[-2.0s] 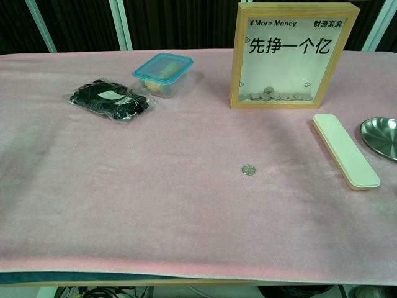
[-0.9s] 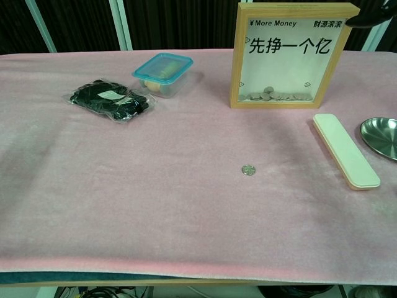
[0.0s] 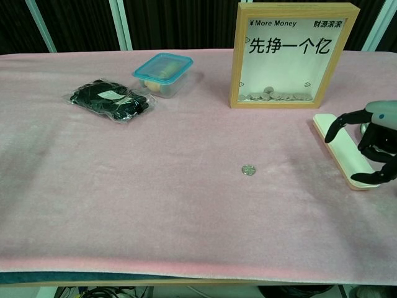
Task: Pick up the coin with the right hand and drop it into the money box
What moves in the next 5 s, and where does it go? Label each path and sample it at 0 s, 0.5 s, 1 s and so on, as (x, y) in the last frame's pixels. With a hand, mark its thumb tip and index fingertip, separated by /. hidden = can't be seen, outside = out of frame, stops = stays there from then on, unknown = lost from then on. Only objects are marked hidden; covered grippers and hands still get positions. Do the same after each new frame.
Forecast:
right robot hand: (352, 177)/(327, 142) (321, 175)/(306, 150) (291, 178)/(280, 157) (270, 177)/(263, 162) (261, 177)/(255, 163) (255, 178)/(249, 164) (253, 179)/(247, 166) (252, 180)/(247, 168) (251, 180)/(247, 170) (250, 176)/(249, 170) (250, 171)/(250, 167)

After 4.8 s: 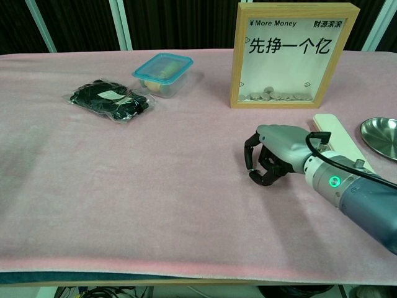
silver coin: (253, 171) (254, 166) (254, 166) (259, 145) (275, 71) hidden (287, 0) (289, 1) (285, 35) (277, 85) (275, 96)
right robot hand: (250, 173)/(250, 169) (251, 168)/(251, 164) (251, 168)/(252, 165) (255, 145)/(257, 142) (272, 69)/(274, 65) outside outside outside outside outside outside

